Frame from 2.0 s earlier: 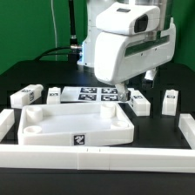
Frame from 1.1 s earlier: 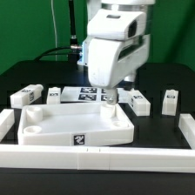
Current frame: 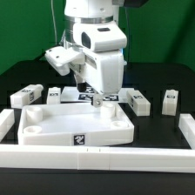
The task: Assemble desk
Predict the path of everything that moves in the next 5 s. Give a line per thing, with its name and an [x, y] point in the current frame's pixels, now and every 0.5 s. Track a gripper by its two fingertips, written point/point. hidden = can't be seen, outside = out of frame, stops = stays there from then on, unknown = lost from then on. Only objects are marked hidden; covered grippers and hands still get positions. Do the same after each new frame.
white desk top: [76, 124] [76, 124] [76, 124] [75, 125] [83, 126] [85, 126] [98, 130] [115, 132] [126, 133] stops
gripper: [95, 105]/[81, 92] [92, 107]/[80, 95] [91, 116]/[80, 102] [87, 112]/[83, 107] [85, 110]/[84, 108] [88, 110]/[87, 109] [109, 115]/[109, 114] [135, 120]/[135, 118] [139, 120]/[138, 118] [138, 125]/[136, 114] [138, 116]/[138, 102]

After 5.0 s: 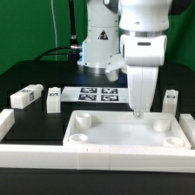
gripper: [138, 116]/[138, 102] [144, 103]/[146, 91] [139, 103]/[150, 92] [139, 101]/[162, 94] [142, 97]/[172, 95] [149, 95]/[180, 96] [155, 96]/[186, 97] [154, 96]/[184, 96] [154, 96]/[183, 95] [154, 95]/[183, 95] [157, 99]/[185, 100]

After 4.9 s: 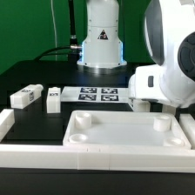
white desk leg: [170, 103] [170, 103] [171, 103] [169, 91] [169, 88] [166, 74] [166, 73] [168, 72] [165, 80] [169, 86] [177, 94]
gripper: [157, 98]/[185, 99] [159, 102]/[186, 103] [167, 102]/[179, 103] [166, 95]/[178, 94] [164, 86]/[177, 84] [160, 75]/[174, 73] [160, 67]/[175, 64] [159, 61]/[175, 58] [155, 66]/[171, 64] [160, 72]/[176, 70] [167, 78]/[183, 77]

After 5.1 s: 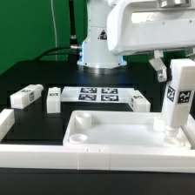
white desk leg: [179, 96] [179, 98] [178, 103] [178, 107] [179, 111] stops
gripper: [169, 80]/[185, 78] [171, 82]/[187, 81] [169, 86]/[185, 85] [171, 90]/[187, 88] [170, 95]/[185, 93] [165, 96]/[189, 93] [160, 92]/outside [165, 74]/outside [168, 80]/outside [158, 84]/[192, 75] [163, 83]/outside

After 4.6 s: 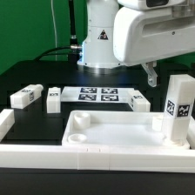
white desk top: [125, 133] [125, 133] [125, 133] [125, 133] [126, 132] [129, 131] [134, 132] [135, 133] stops
gripper: [159, 84]/[193, 76] [163, 82]/outside [161, 82]/outside [170, 83]/[187, 80] [171, 82]/[188, 80] [171, 82]/[190, 81] [175, 81]/[193, 83] [172, 81]/outside [166, 83]/outside [166, 87]/outside [169, 92]/outside

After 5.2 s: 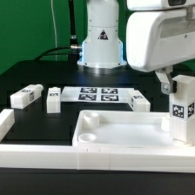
gripper: [171, 92]/outside [178, 90]/[190, 86] [176, 90]/[192, 86] [176, 90]/[193, 88] [177, 88]/outside [169, 88]/outside [166, 90]/outside [170, 93]/outside [175, 95]/outside [181, 95]/[190, 89] [180, 94]/[191, 90]

